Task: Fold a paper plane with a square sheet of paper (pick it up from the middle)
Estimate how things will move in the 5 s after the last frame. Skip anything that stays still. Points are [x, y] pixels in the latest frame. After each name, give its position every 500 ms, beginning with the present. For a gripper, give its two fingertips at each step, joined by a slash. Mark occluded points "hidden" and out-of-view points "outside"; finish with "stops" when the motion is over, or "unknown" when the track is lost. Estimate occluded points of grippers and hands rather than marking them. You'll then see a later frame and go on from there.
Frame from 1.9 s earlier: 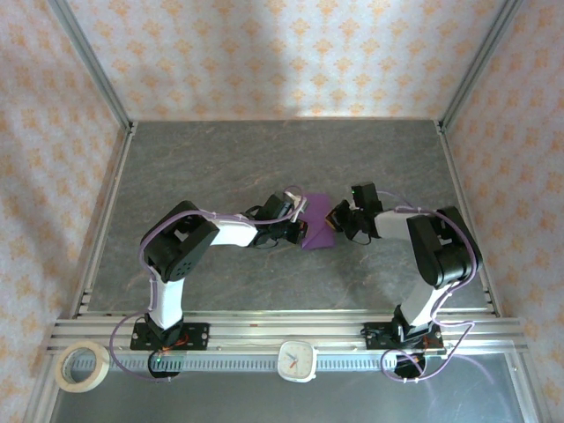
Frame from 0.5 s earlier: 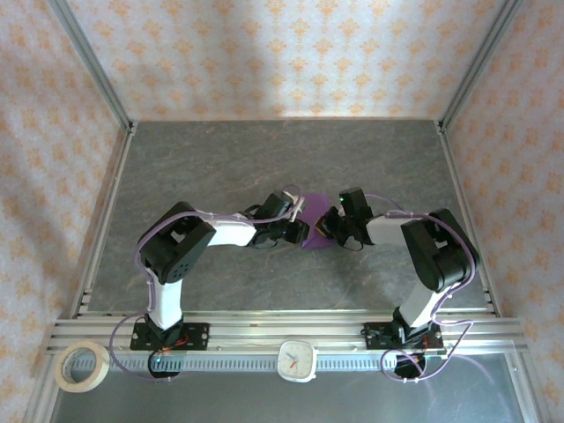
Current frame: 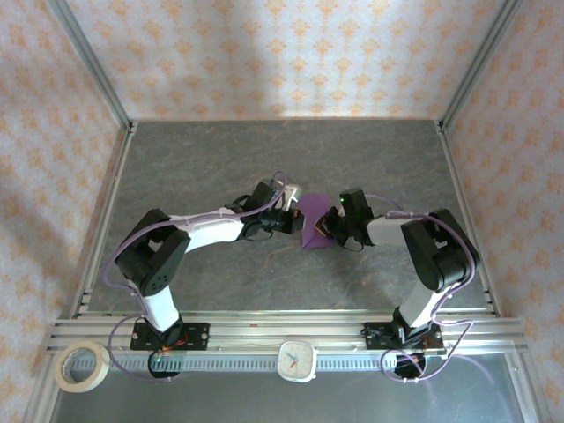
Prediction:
robot's left gripper: [303, 222]/[304, 222] [315, 237]/[315, 237] [312, 243]/[313, 243] [307, 247]/[307, 247] [297, 254]/[297, 254] [311, 239]/[311, 239] [307, 243]/[307, 243] [307, 243]/[307, 243] [303, 243]/[304, 243] [305, 242]/[305, 242] [309, 245]/[309, 246]
robot's right gripper: [317, 227]/[317, 228] [317, 227]/[317, 228] [317, 228]/[317, 228] [317, 228]/[317, 228] [317, 228]/[317, 228] [317, 228]/[317, 228] [317, 227]/[317, 227] [319, 232]/[319, 232] [328, 224]/[328, 224] [317, 237]/[317, 237] [315, 239]/[315, 239]

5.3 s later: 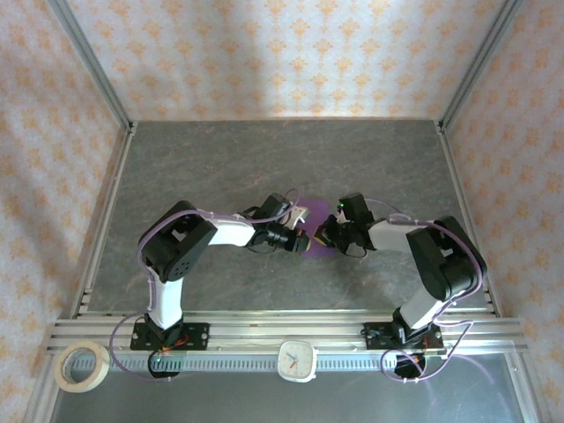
robot's right gripper: [315, 237]/[315, 237] [316, 236]/[316, 236] [323, 232]/[324, 232] [332, 227]/[332, 227] [319, 225]/[319, 225] [330, 226]/[330, 226] [320, 220]/[320, 220] [318, 232]/[318, 232] stops

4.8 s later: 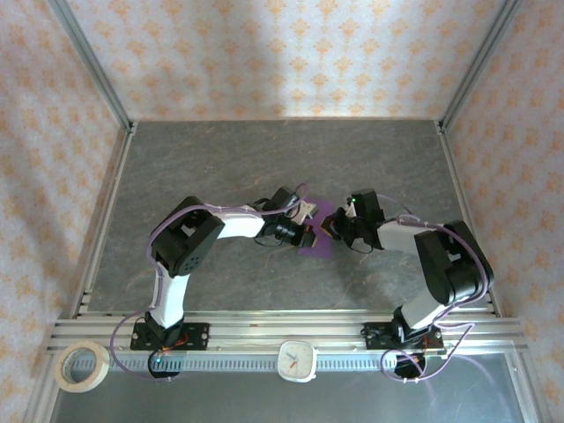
robot's left gripper: [314, 243]/[314, 243] [311, 244]/[311, 244] [304, 249]/[305, 249] [303, 249]/[303, 249] [299, 253]/[299, 254] [305, 242]/[306, 242] [307, 245]/[307, 245] [302, 245]/[304, 245] [300, 231]/[300, 231] [298, 236]/[298, 236] [298, 237]/[298, 237]
robot's right gripper: [321, 227]/[321, 227] [318, 235]/[318, 235] [318, 235]/[318, 235] [318, 235]/[318, 235] [318, 234]/[318, 234] [318, 233]/[318, 233] [321, 232]/[322, 233] [327, 240]/[334, 245] [318, 243]/[325, 250] [313, 248]/[322, 256] [311, 246]/[319, 253]

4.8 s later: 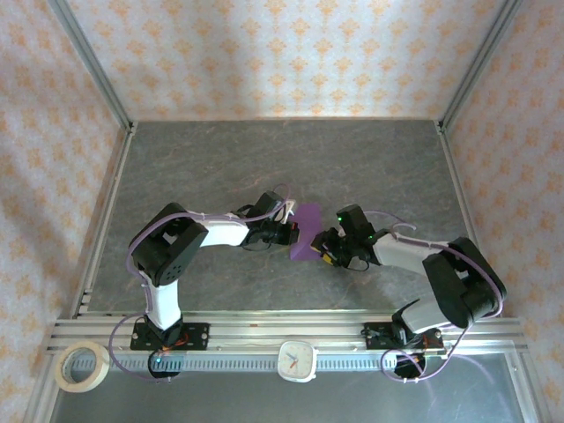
purple folded paper: [306, 231] [306, 231] [306, 231] [309, 229] [316, 223] [324, 218] [330, 213] [332, 209] [330, 208] [302, 225] [294, 231]
robot's left gripper: [298, 236]/[298, 237] [298, 237]/[298, 237] [299, 238]/[299, 238] [299, 239]/[299, 239] [300, 235]/[300, 235] [265, 210]/[268, 210] [256, 208]/[259, 208] [254, 206]/[257, 205] [220, 203]/[224, 201] [203, 207]/[209, 204] [229, 230]/[235, 227]
robot's right gripper: [312, 247]/[321, 255] [306, 238]/[314, 245] [307, 232]/[314, 238] [309, 225]/[314, 230] [314, 225]/[314, 225] [317, 197]/[317, 197] [337, 203]/[337, 203] [337, 202]/[337, 202] [334, 200]/[334, 200] [285, 225]/[290, 224] [295, 216]/[303, 219]

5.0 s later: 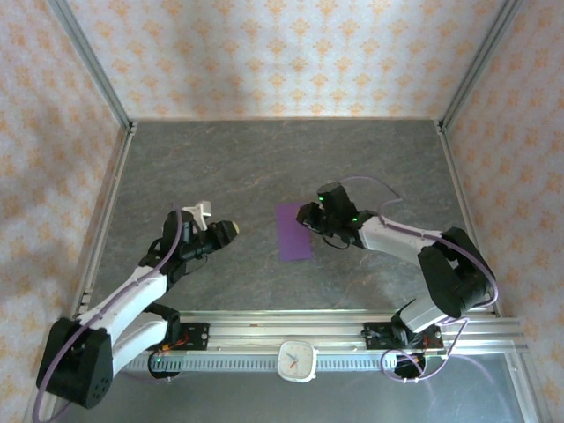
robot's left gripper: [231, 231]/[237, 228] [265, 226]/[271, 223] [274, 233]/[281, 229] [278, 234]/[285, 230] [280, 234]/[287, 230] [280, 234]/[287, 231] [281, 234]/[286, 231] [281, 234]/[286, 232] [281, 232]/[287, 229] stops
robot's right gripper: [298, 217]/[305, 220] [304, 231]/[305, 232] stops

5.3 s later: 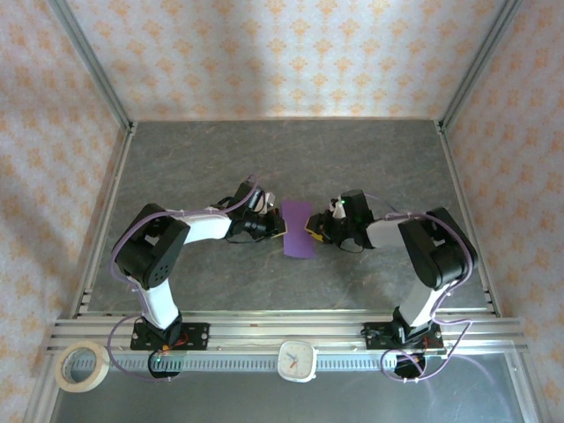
purple folded paper: [298, 228] [295, 226] [295, 226] [295, 226] [295, 226] [295, 226] [293, 227] [286, 233] [288, 236] stops
robot's left gripper: [286, 231]/[286, 230] [285, 226]/[285, 225] [285, 226]/[285, 226] [285, 226]/[285, 226] [285, 226]/[285, 226] [284, 227]/[284, 227] [278, 223]/[285, 219] [259, 213]/[266, 209] [271, 210]/[274, 209] [287, 213]/[290, 212] [263, 220]/[272, 216]
robot's right gripper: [305, 228]/[309, 232] [302, 232]/[312, 231] [285, 257]/[298, 247] [289, 253]/[301, 242] [291, 245]/[297, 240] [292, 244]/[295, 242] [286, 246]/[286, 246] [276, 248]/[276, 247] [281, 250]/[281, 250] stops

